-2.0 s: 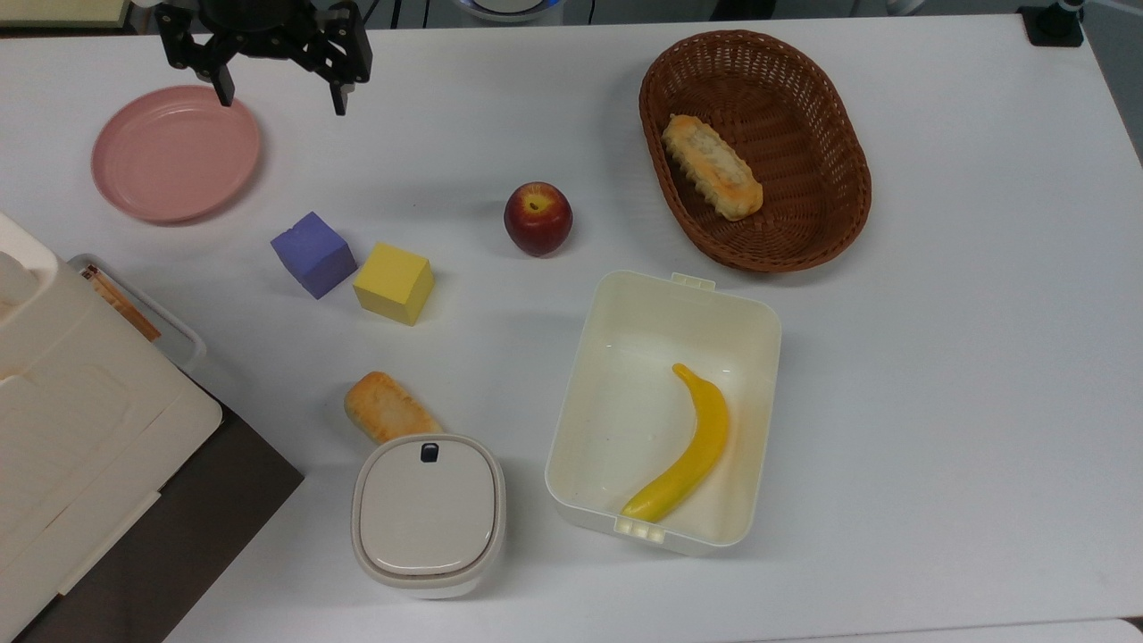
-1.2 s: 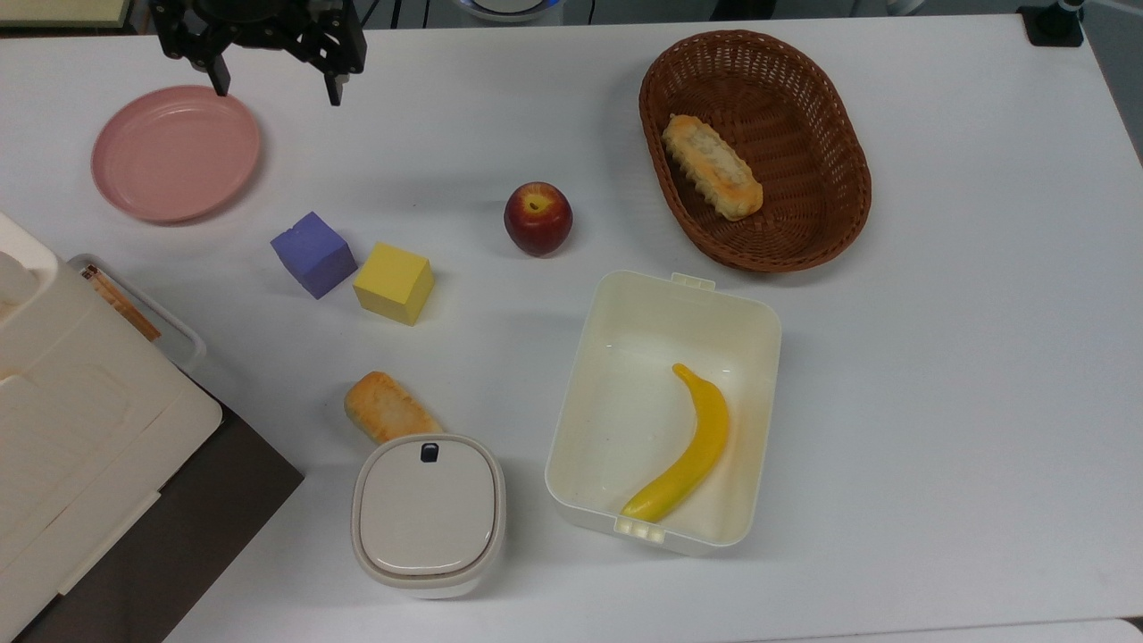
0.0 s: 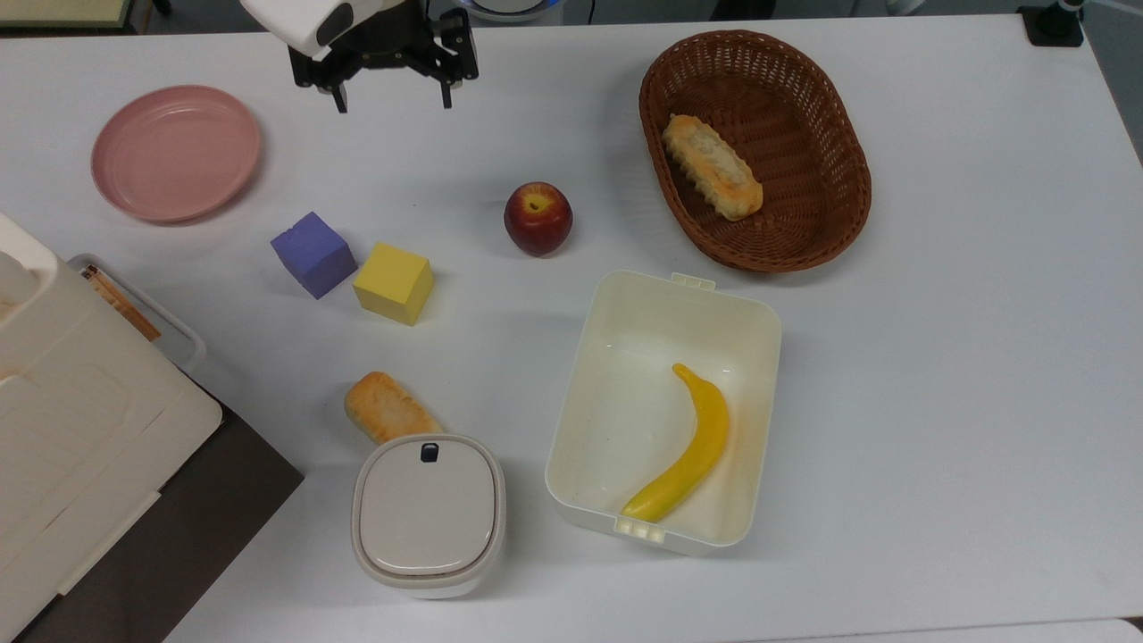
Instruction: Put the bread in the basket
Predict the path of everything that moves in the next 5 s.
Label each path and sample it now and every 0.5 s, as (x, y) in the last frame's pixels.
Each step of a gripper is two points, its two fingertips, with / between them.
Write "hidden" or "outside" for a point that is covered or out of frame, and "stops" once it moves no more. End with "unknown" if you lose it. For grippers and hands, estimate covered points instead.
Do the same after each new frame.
long ridged bread roll: (713, 166) (713, 166) (713, 166) (713, 166) (713, 166) (718, 163) (723, 170) (720, 176) (721, 164) (743, 189) (730, 202)
gripper: (347, 105)/(441, 102) (364, 123)/(456, 117) (450, 131)/(540, 118) (635, 144)/(712, 123) (716, 175)/(778, 151) (732, 176)/(761, 165) (744, 175)/(745, 175) (727, 168)/(728, 167) (729, 141)/(729, 141) (714, 144)/(741, 137) (583, 170)/(666, 162)

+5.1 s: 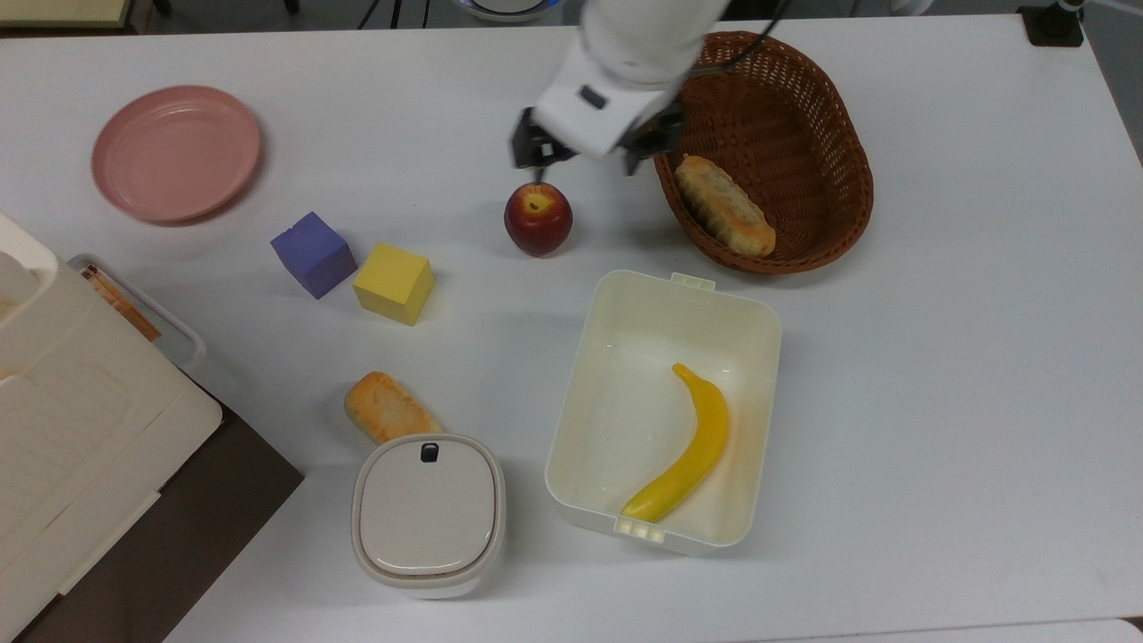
short golden bread roll: (395, 416) (395, 416) (395, 416) (395, 416) (389, 415) (379, 410) (397, 297) (524, 196) (660, 148) (702, 114) (727, 86)
gripper: (541, 177)/(626, 169) (377, 225)/(466, 211) (335, 334)/(420, 314) (347, 392)/(424, 368) (366, 411)/(406, 398) (362, 384)/(369, 382) (382, 272)/(388, 271) (515, 163)/(520, 161) (659, 117)/(663, 114) (695, 99)/(743, 63) (589, 123)/(663, 86)

